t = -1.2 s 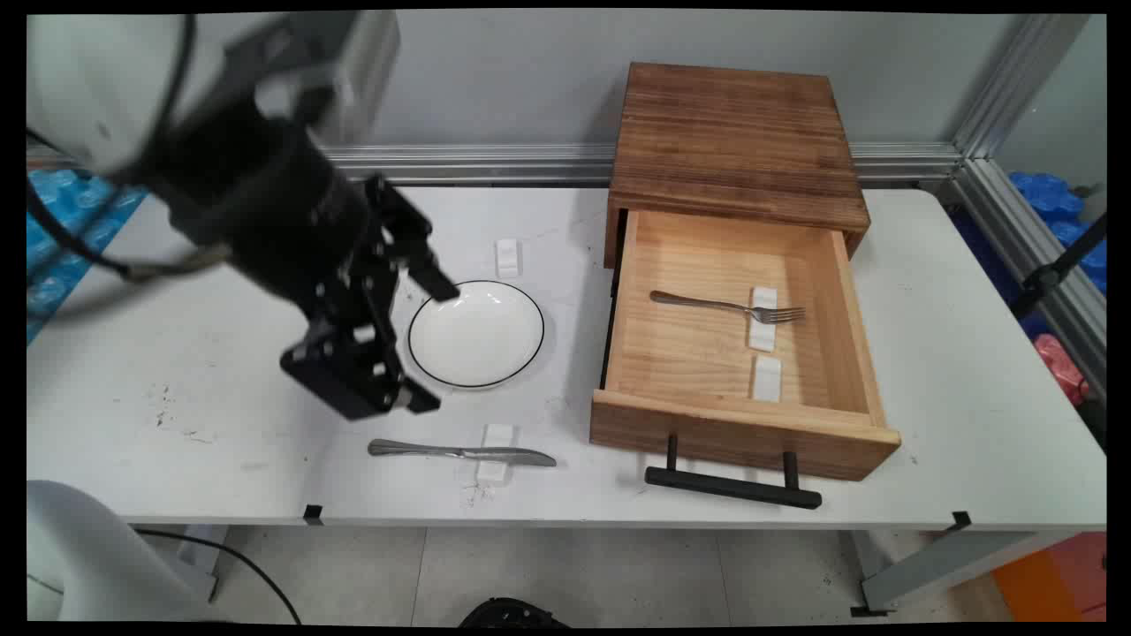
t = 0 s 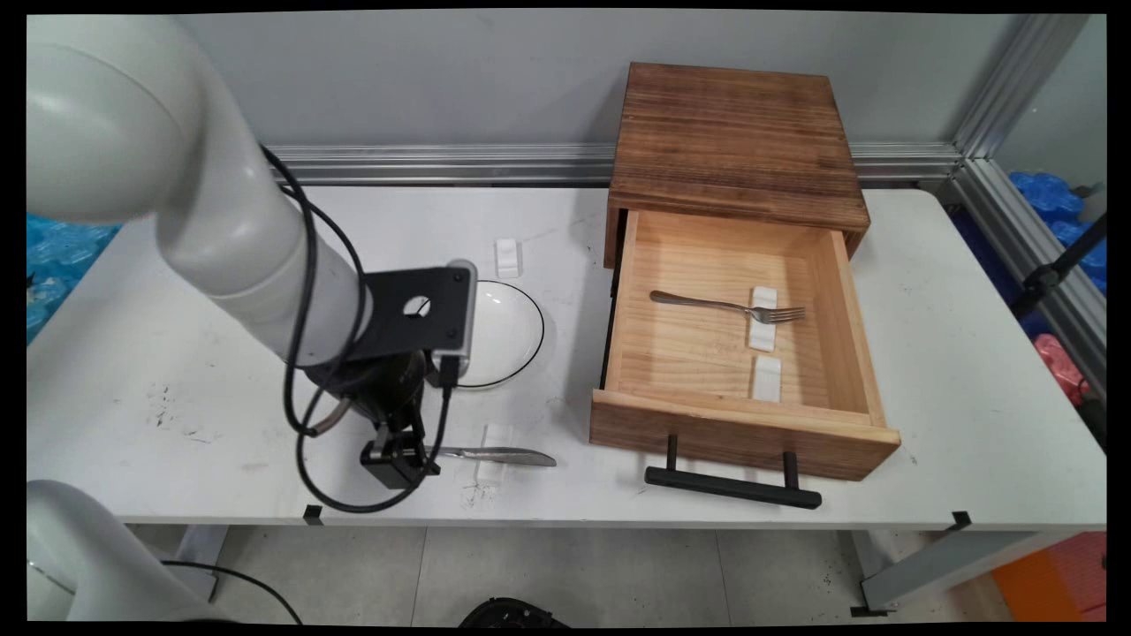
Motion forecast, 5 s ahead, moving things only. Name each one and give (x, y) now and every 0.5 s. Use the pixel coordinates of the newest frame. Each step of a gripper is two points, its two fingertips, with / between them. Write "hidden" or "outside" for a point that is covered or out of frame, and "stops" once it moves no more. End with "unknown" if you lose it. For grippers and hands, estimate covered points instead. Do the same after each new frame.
silver table knife: (463, 452) (463, 452) (463, 452) (463, 452) (463, 452) (462, 462) (449, 456) (434, 444) (495, 373) (561, 298) (630, 236)
black two-finger gripper: (428, 472)/(438, 396) (430, 480)/(440, 408) (433, 488)/(442, 419) (431, 491)/(440, 424) (430, 493)/(439, 429) (429, 471)/(432, 449) (417, 459)/(419, 446) (402, 449)/(404, 437) (462, 381)/(463, 369) (528, 308)/(526, 296) (597, 248)/(594, 236)

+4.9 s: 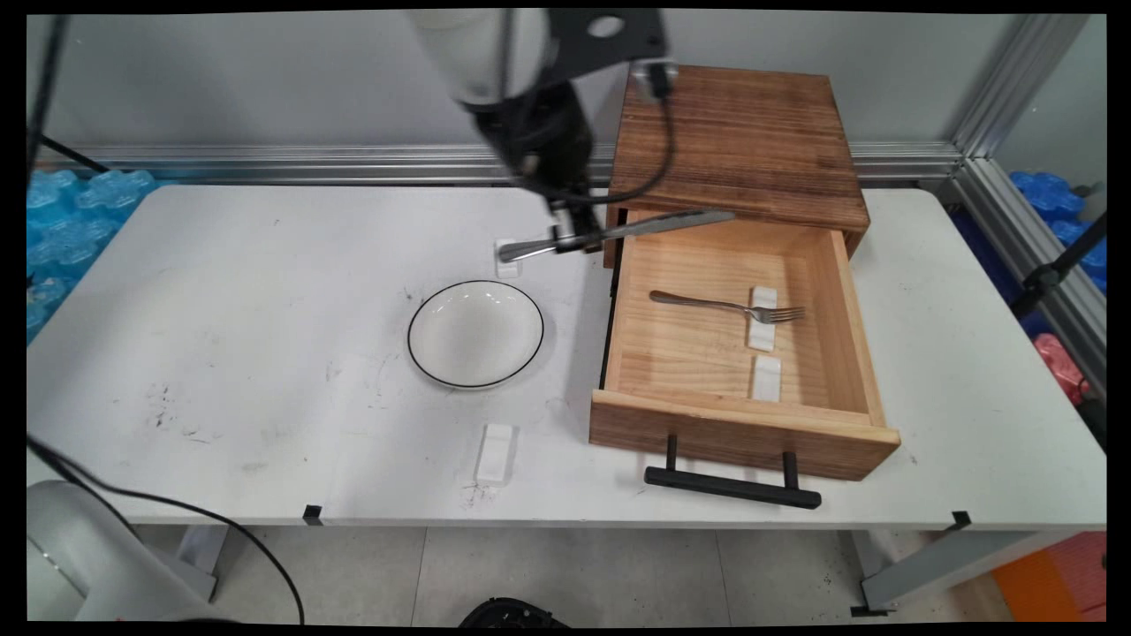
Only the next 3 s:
silver table knife: (619, 233) (698, 262) (742, 301) (750, 336) (742, 367) (740, 373) (738, 378)
black two-finger gripper: (585, 246)/(581, 233) (668, 272)/(666, 259) (714, 309)/(714, 295) (727, 342)/(727, 328) (723, 373)/(723, 359) (726, 381)/(726, 362) (730, 389)/(729, 365)

